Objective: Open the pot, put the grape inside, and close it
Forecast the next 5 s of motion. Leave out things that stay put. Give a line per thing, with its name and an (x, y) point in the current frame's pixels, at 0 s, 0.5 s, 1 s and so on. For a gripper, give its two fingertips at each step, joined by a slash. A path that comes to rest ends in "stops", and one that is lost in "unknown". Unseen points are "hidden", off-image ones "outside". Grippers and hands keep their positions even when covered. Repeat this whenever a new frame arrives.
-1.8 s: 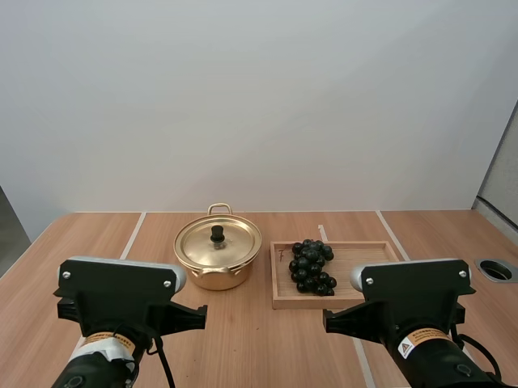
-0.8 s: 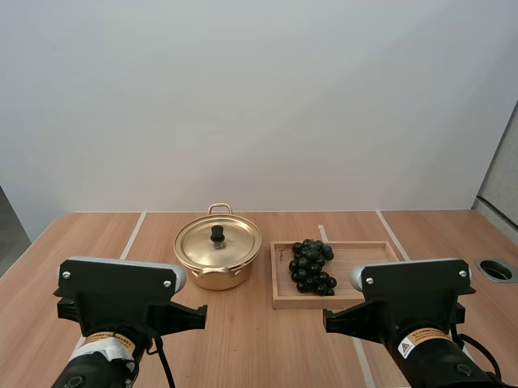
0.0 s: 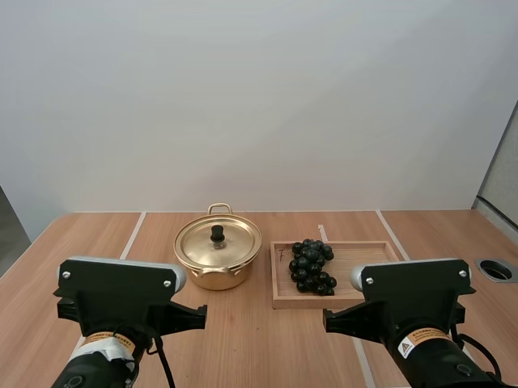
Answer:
robot's left gripper: (157, 275)/(157, 275) (157, 275)/(157, 275) (157, 275)/(157, 275) (157, 275)/(157, 275) (157, 275)/(157, 275) (157, 275)/(157, 275) (157, 275)/(157, 275) (139, 199)/(139, 199) (105, 119)/(105, 119) (116, 81)/(116, 81) (174, 150)/(174, 150)
robot's right gripper: (369, 284)/(369, 284) (369, 284)/(369, 284) (369, 284)/(369, 284) (369, 284)/(369, 284) (369, 284)/(369, 284) (369, 284)/(369, 284) (369, 284)/(369, 284) (380, 225)/(380, 225) (416, 109)/(416, 109) (391, 77)/(391, 77) (363, 124)/(363, 124)

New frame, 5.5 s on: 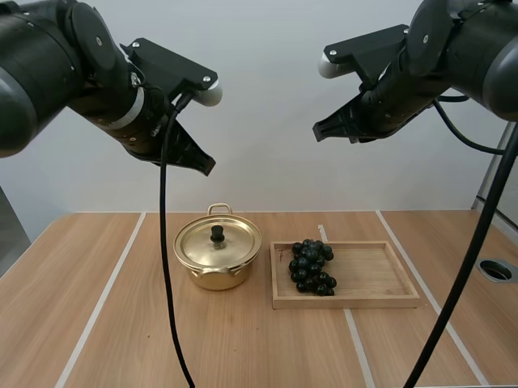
gold pot lid with black knob: (218, 241) (218, 241) (218, 241) (218, 241) (218, 241) (218, 241) (218, 240) (218, 206) (208, 140) (201, 93) (201, 81)
robot's left gripper: (178, 154)/(178, 154) (164, 131)/(197, 160) (193, 181)/(220, 203) (204, 208)/(231, 225) (205, 219)/(232, 234) (206, 221)/(232, 237) (214, 229)/(224, 235) (214, 196)/(224, 202) (203, 121)/(216, 130) (187, 71)/(204, 82) (192, 65)/(209, 76)
robot's right gripper: (354, 133)/(354, 133) (333, 140)/(373, 126) (331, 141)/(372, 128) (330, 141)/(371, 128) (327, 141)/(368, 128) (327, 140)/(368, 128) (327, 140)/(368, 128) (317, 160)/(356, 151) (305, 196)/(340, 190) (298, 225)/(330, 222) (295, 249)/(327, 247)

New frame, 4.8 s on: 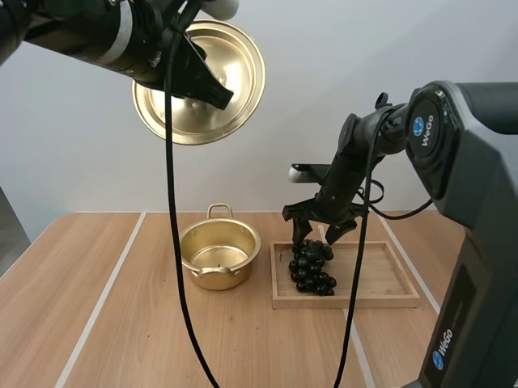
gold pot lid with black knob: (198, 82) (204, 81) (205, 82) (205, 83) (202, 65) (196, 18) (192, 3) (181, 0) stops
bunch of dark grapes: (312, 267) (311, 269) (310, 269) (294, 264) (286, 224) (282, 178) (221, 195) (211, 226) (219, 242) (222, 247) (221, 253)
robot's left gripper: (187, 65)/(204, 77) (192, 65)/(209, 76) (192, 65)/(209, 76) (193, 68)/(210, 78) (193, 68)/(210, 78) outside/(200, 4) outside outside stops
robot's right gripper: (296, 239)/(328, 238) (293, 258)/(324, 258) (294, 263)/(310, 263) (283, 249)/(296, 250) (283, 216)/(296, 216) (277, 165)/(290, 165) (209, 176)/(223, 174) (205, 214)/(218, 212) (216, 234)/(228, 230) (220, 244)/(231, 241) (219, 250)/(230, 248)

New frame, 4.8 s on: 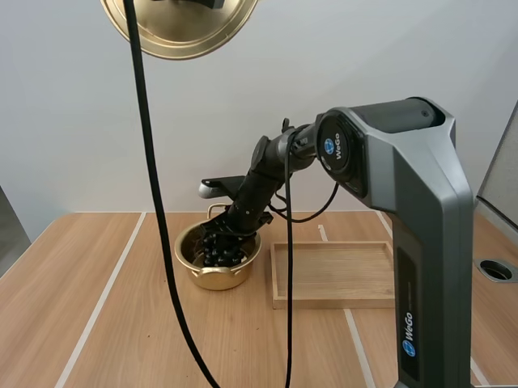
gold pot lid with black knob: (179, 0) (179, 0) (179, 0) (178, 0) (180, 8) (192, 48) (205, 100) (213, 145) (216, 173) (219, 202) (223, 230)
robot's left gripper: outside outside outside outside outside (177, 25)/(197, 35) (197, 91)/(212, 98) (205, 131)/(218, 136) (204, 183)/(216, 187) (205, 208)/(216, 212) (217, 217)/(227, 222)
robot's right gripper: (219, 250)/(231, 247) (217, 250)/(228, 248) (206, 249)/(233, 244) (201, 220)/(228, 214) (238, 174)/(267, 167) (323, 138)/(356, 133) (357, 125)/(358, 125) (361, 108)/(361, 108) (358, 107)/(358, 107) (354, 107)/(355, 107) (354, 108)/(354, 108)

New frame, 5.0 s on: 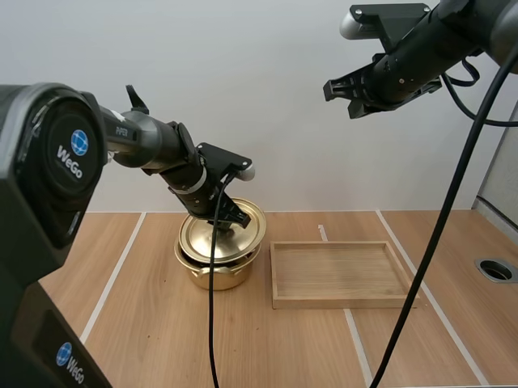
gold pot lid with black knob: (223, 230) (215, 232) (212, 235) (214, 238) (216, 239) stops
robot's left gripper: (217, 217)/(227, 222) (207, 219)/(218, 225) (207, 221)/(218, 226) (213, 229)/(223, 234) (213, 230)/(223, 235) (212, 230)/(223, 235) (212, 230)/(223, 235) (201, 219)/(230, 233) (201, 192)/(230, 207) (193, 61)/(217, 72) (197, 43)/(198, 43)
robot's right gripper: (354, 108)/(354, 108) (352, 109)/(352, 109) (348, 107)/(348, 107) (347, 109)/(347, 109) (347, 109)/(347, 109) (347, 109)/(347, 109) (346, 110)/(346, 110) (346, 112)/(346, 112) stops

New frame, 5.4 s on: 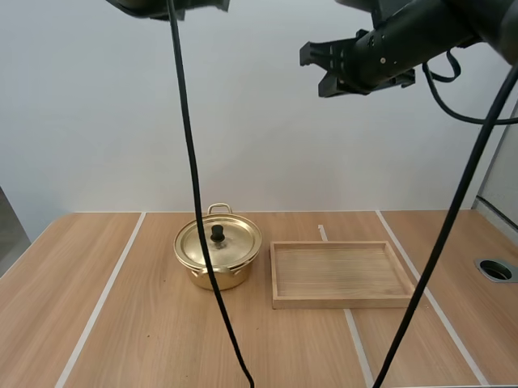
robot's left gripper: (178, 6)/(178, 6) outside (108, 106)/(109, 106) (93, 168)/(94, 168) (116, 208)/(116, 208) (131, 227)/(132, 227) (146, 264)/(146, 264) (146, 272)/(146, 272) stops
robot's right gripper: (324, 86)/(324, 86) (336, 81)/(336, 81) (351, 151)/(351, 151) (366, 180)/(366, 180) (377, 192)/(377, 192) (372, 224)/(372, 224) (366, 254)/(366, 254) (364, 265)/(364, 265) (365, 271)/(365, 271) (366, 277)/(366, 277) (367, 275)/(367, 274)

